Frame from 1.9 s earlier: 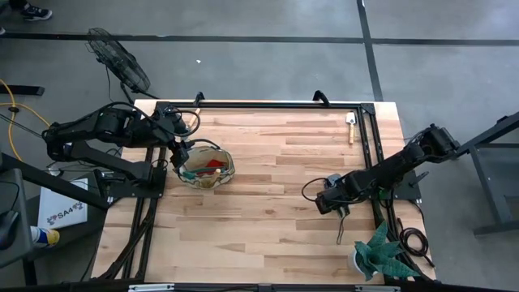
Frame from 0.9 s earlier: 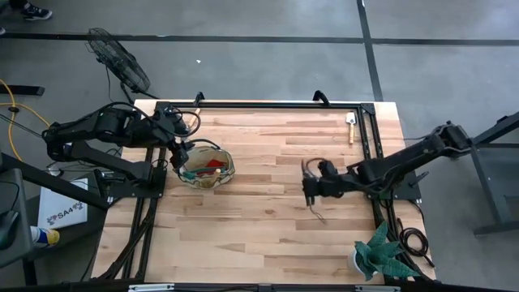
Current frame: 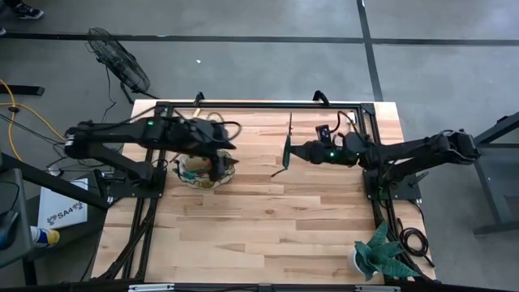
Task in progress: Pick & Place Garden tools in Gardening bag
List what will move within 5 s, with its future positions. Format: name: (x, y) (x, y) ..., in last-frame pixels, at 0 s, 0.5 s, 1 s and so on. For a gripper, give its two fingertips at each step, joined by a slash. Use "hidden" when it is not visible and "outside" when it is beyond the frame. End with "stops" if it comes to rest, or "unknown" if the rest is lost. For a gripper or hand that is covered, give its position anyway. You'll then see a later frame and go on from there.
green-handled pruning shears: (288, 144) (291, 133) (296, 122) (297, 118) (298, 115) (296, 116) (295, 118) (295, 121) stops
robot's left gripper: (236, 148)/(238, 161) (264, 153)/(266, 164) (268, 148)/(271, 161) (276, 153)/(274, 167) (278, 149)/(273, 161) (278, 148)/(271, 155) (283, 161)/(274, 163) (284, 161)/(274, 160) (283, 162)/(274, 160) (288, 167)/(279, 164) (293, 167)/(284, 164)
robot's right gripper: (284, 148)/(284, 148) (290, 138)/(289, 138) (295, 127)/(294, 127) (298, 128)/(296, 129) (298, 121)/(297, 121) (295, 122)/(294, 122) (294, 123)/(293, 123) (294, 126)/(293, 126) stops

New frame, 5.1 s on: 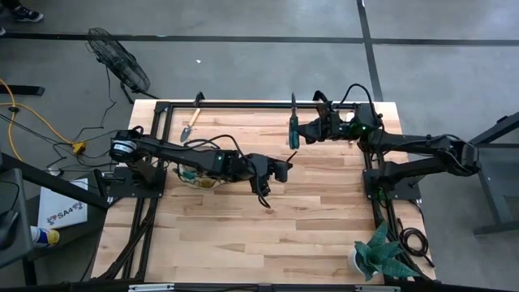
green-handled pruning shears: (294, 123) (294, 123) (294, 123) (294, 123) (294, 123) (294, 127) (296, 125) (296, 123) (296, 124) (291, 127) (278, 130)
robot's left gripper: (292, 165)/(283, 163) (293, 167)/(285, 164) (292, 165)/(288, 164) (291, 167)/(289, 167) (290, 166)/(290, 166) (295, 161)/(295, 161) (301, 155)/(301, 155) (307, 148)/(307, 148) (309, 140)/(309, 140) (304, 128)/(304, 128) (293, 110)/(293, 110)

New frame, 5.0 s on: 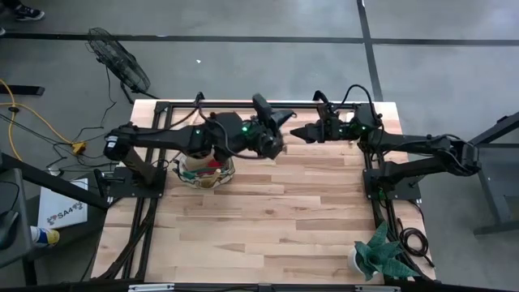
green-handled pruning shears: (278, 130) (263, 127) (248, 124) (244, 131) (237, 136) (229, 140) (224, 142) (220, 144) (216, 146) (214, 143) (213, 142)
robot's left gripper: (293, 110)/(293, 110) (278, 96)/(278, 96) (256, 94)/(256, 94) (250, 105)/(250, 105) (250, 118)/(250, 118) (242, 123)/(242, 123) (236, 127)/(236, 127) (230, 127)/(230, 127) (222, 128)/(222, 128) stops
robot's right gripper: (295, 131)/(290, 132) (298, 140)/(292, 141) (300, 144)/(295, 143) (299, 145)/(294, 143) (297, 142)/(293, 140) (296, 139)/(292, 138) (295, 138)/(292, 137) stops

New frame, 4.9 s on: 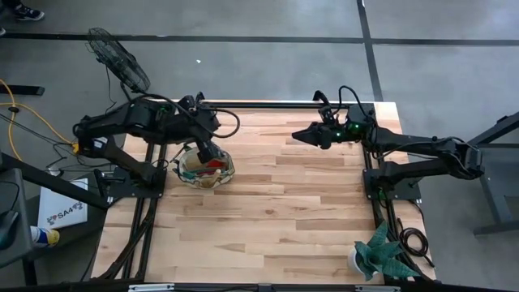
green-handled pruning shears: (212, 140) (216, 149) (215, 149) (214, 150) (214, 149) (214, 148) (214, 148) (214, 148) (215, 148) (218, 146) (221, 143)
robot's left gripper: (217, 128)/(217, 128) (226, 136)/(226, 136) (224, 136)/(224, 136) (219, 138)/(219, 138) (219, 134)/(219, 134) (220, 133)/(220, 133) (222, 133)/(222, 133) (222, 133)/(222, 133) (222, 133)/(222, 133) (224, 132)/(224, 132) (227, 129)/(227, 129)
robot's right gripper: (292, 136)/(291, 134) (292, 138)/(291, 136) (288, 146)/(287, 143) (280, 151)/(281, 147) (279, 154)/(279, 150) (279, 153)/(279, 149) (272, 155)/(272, 149) (249, 161)/(250, 156) (245, 157)/(245, 157) stops

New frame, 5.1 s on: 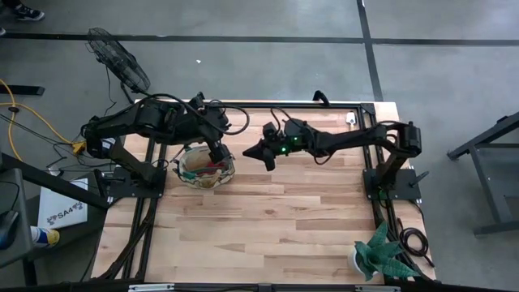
green-handled pruning shears: (222, 143) (221, 144) (215, 146) (216, 146) (223, 143) (234, 144) (246, 146) stops
robot's left gripper: (228, 128)/(228, 128) (227, 128)/(227, 128) (217, 131)/(217, 131) (218, 130)/(218, 130) (228, 129)/(228, 129) (246, 128)/(246, 128) (258, 131)/(258, 131) stops
robot's right gripper: (243, 153)/(243, 153) (252, 149)/(252, 149) (259, 148)/(259, 148) (260, 150)/(260, 150) (261, 151)/(261, 151) (260, 150)/(259, 146) (257, 148)/(257, 137) (252, 149)/(252, 139) (248, 149)/(248, 138) stops

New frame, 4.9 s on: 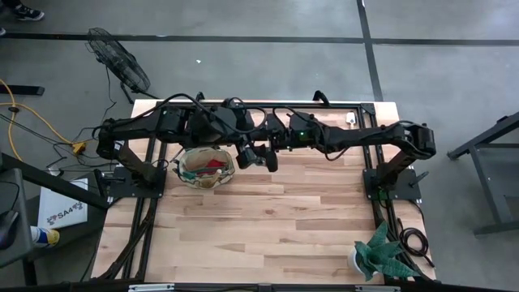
green-handled pruning shears: (251, 146) (246, 142) (249, 146) (250, 146) (251, 147) (251, 147) (252, 146) (252, 145) (240, 149) (231, 152) (227, 152)
robot's left gripper: (262, 131)/(262, 131) (259, 130)/(259, 130) (259, 129)/(259, 129) (260, 129)/(260, 129) (260, 129)/(260, 129) (261, 129)/(261, 129) (250, 131)/(250, 131) (218, 123)/(218, 124) stops
robot's right gripper: (244, 149)/(245, 140) (256, 142)/(256, 133) (254, 137)/(254, 128) (250, 137)/(250, 128) (249, 135)/(249, 130) (249, 132)/(249, 132) (249, 134)/(249, 133) (250, 135)/(250, 135) (236, 140)/(236, 140) (227, 140)/(227, 140) (223, 140)/(223, 139)

